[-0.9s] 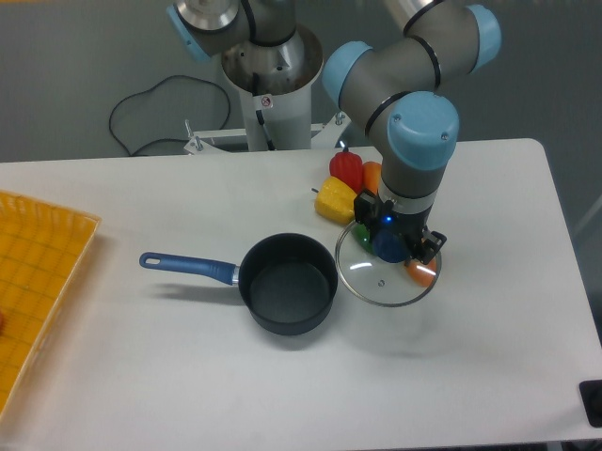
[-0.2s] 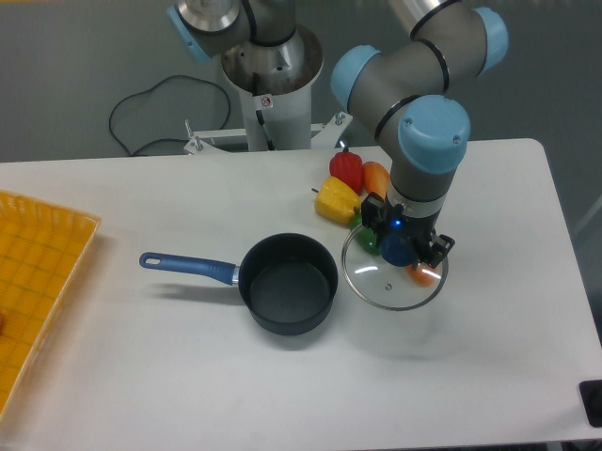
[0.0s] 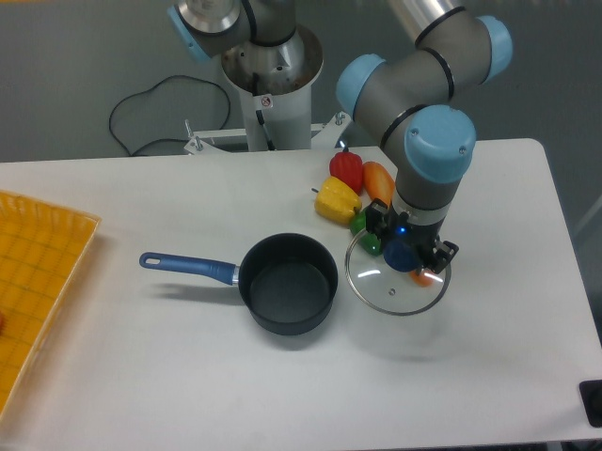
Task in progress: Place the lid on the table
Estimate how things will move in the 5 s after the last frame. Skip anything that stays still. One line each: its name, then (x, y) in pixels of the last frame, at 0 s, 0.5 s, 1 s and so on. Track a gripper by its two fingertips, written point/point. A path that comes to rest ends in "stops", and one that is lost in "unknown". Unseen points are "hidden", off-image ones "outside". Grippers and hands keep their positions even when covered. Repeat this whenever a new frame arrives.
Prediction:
glass lid with blue knob: (398, 271) (409, 287) (422, 303) (421, 313) (420, 323) (408, 332) (401, 337) (398, 340) (395, 342) stops
gripper: (411, 266)/(391, 254) (422, 283)/(402, 270) (437, 302)/(418, 289) (437, 314)/(418, 301) (434, 322)/(415, 310) (422, 332)/(403, 320) (412, 337)/(393, 324) (411, 339)/(392, 327) (408, 341)/(389, 328) stops

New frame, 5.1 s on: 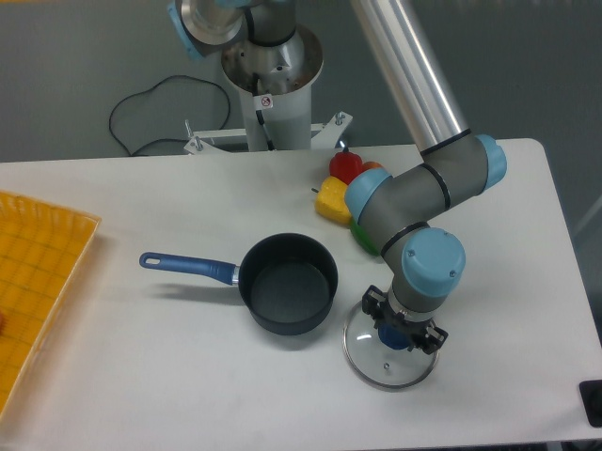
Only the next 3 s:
gripper: (404, 343)/(385, 331) (404, 343)/(384, 330) (404, 345)/(384, 332) (409, 348)/(379, 327) (415, 350)/(375, 323) (430, 344)/(385, 315) (472, 304)/(420, 278)

